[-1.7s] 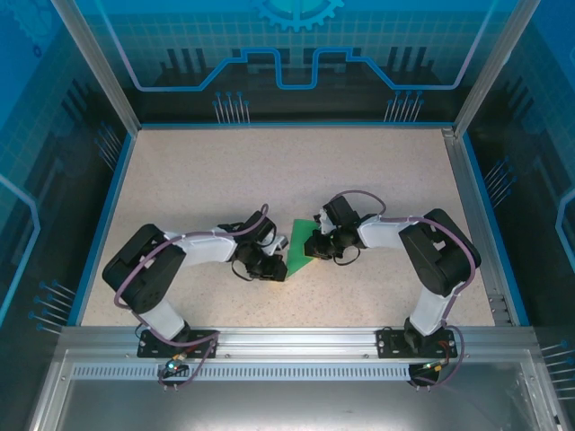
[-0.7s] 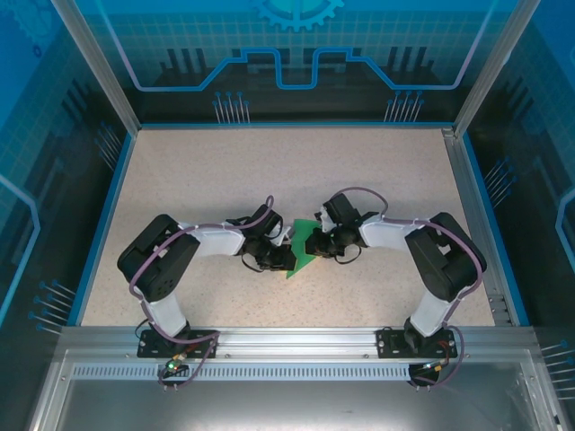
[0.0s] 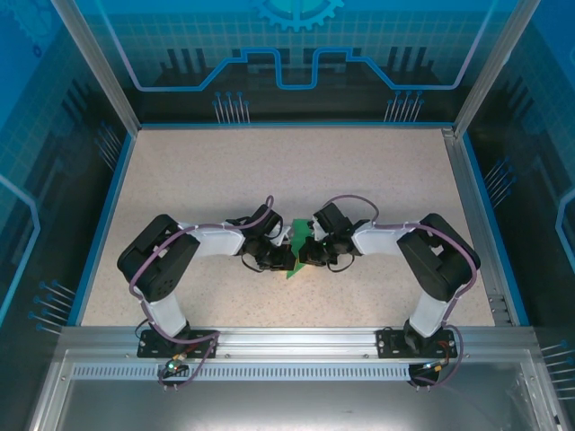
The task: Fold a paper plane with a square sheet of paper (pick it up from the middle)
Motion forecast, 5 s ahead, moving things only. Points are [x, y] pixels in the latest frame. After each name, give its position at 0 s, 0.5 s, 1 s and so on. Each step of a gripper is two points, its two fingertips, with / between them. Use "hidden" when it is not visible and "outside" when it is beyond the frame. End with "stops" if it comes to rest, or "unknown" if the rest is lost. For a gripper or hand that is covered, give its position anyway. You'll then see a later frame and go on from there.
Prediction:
robot's left gripper: [292, 269]/[294, 269] [292, 269]/[294, 269] [293, 269]/[294, 269] [293, 269]/[294, 269] [293, 269]/[294, 269] [293, 269]/[294, 269] [293, 268]/[294, 268] [293, 268]/[294, 268] [302, 256]/[305, 255] [302, 265]/[305, 264] [290, 278]/[293, 277]
robot's right gripper: [300, 261]/[302, 262] [315, 247]/[316, 247] [317, 231]/[319, 231] [302, 264]/[303, 264] [299, 265]/[300, 265] [302, 260]/[303, 261] [320, 241]/[321, 242] [306, 248]/[307, 248] stops

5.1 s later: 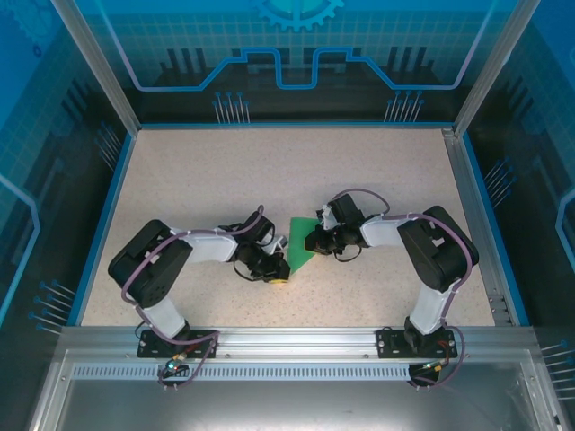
robot's left gripper: [286, 281]/[289, 280] [295, 249]/[299, 248] [290, 252]/[293, 252] [289, 253]/[292, 252] [288, 252]/[293, 252] [287, 258]/[300, 260] [289, 263]/[303, 268] [288, 261]/[299, 266] [287, 262]/[297, 266] stops
robot's right gripper: [306, 248]/[307, 249] [315, 233]/[320, 235] [317, 243]/[325, 246] [314, 245]/[321, 248] [309, 242]/[316, 245] [308, 240]/[311, 242] [308, 241]/[311, 242] [306, 237]/[309, 238] stops

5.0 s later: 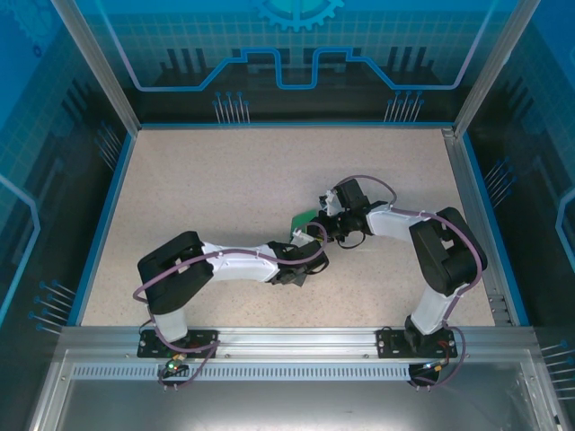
robot's right gripper: [306, 235]/[307, 236] [306, 235]/[308, 236] [306, 236]/[308, 237] [307, 236]/[311, 238] [310, 234]/[317, 237] [308, 242]/[312, 243] [305, 242]/[308, 243] [298, 236]/[302, 237] stops

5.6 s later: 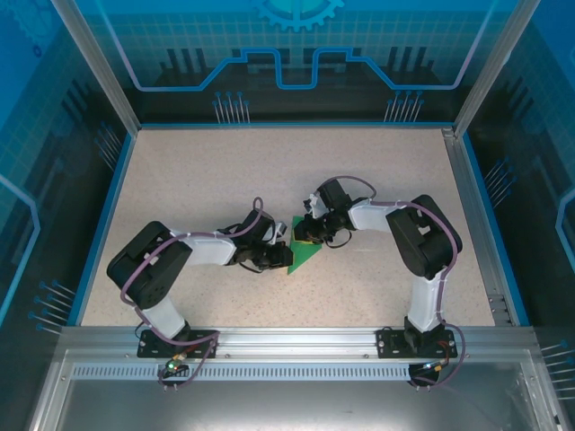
robot's left gripper: [290, 263]/[293, 263] [290, 264]/[290, 264] [288, 264]/[290, 264] [288, 267]/[288, 267] [284, 269]/[289, 268] [284, 266]/[291, 264] [283, 264]/[288, 263] [284, 267]/[286, 266] [283, 269]/[286, 268] [281, 253]/[284, 252] [295, 254]/[297, 253]

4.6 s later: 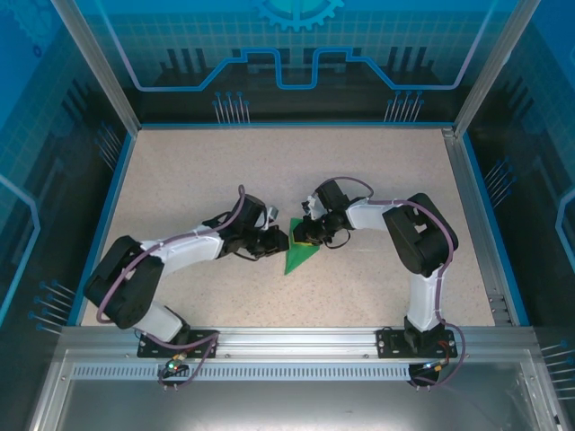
robot's left gripper: [286, 248]/[289, 247] [295, 256]/[297, 255] [292, 264]/[293, 263] [284, 269]/[287, 268] [291, 262]/[295, 261] [293, 260]/[297, 258] [291, 268]/[294, 267] [287, 271]/[291, 270] [284, 275]/[287, 274] [271, 279]/[275, 279] [288, 258]/[292, 257]

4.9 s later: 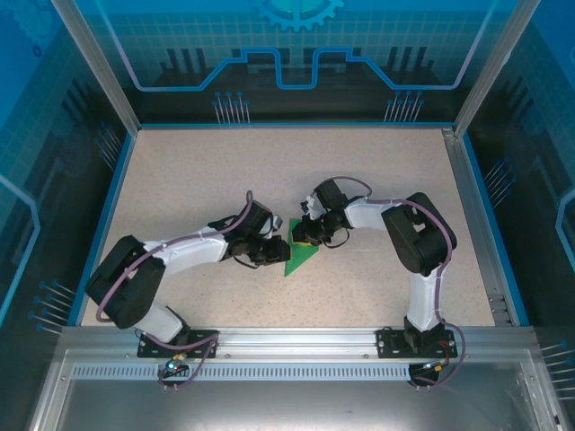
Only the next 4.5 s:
robot's left gripper: [285, 259]/[290, 258] [292, 260]/[296, 259] [291, 260]/[292, 260] [291, 260]/[292, 260] [291, 261]/[291, 260] [291, 261]/[291, 260] [290, 261]/[291, 261] [291, 260]/[292, 260] [283, 259]/[288, 258] [296, 248]/[301, 246]
robot's right gripper: [293, 242]/[297, 243] [293, 242]/[297, 243] [299, 235]/[303, 236] [295, 240]/[298, 241] [296, 241]/[299, 242] [302, 227]/[306, 228] [313, 207]/[317, 209] [299, 221]/[303, 223] [299, 236]/[302, 236] [299, 235]/[301, 236]

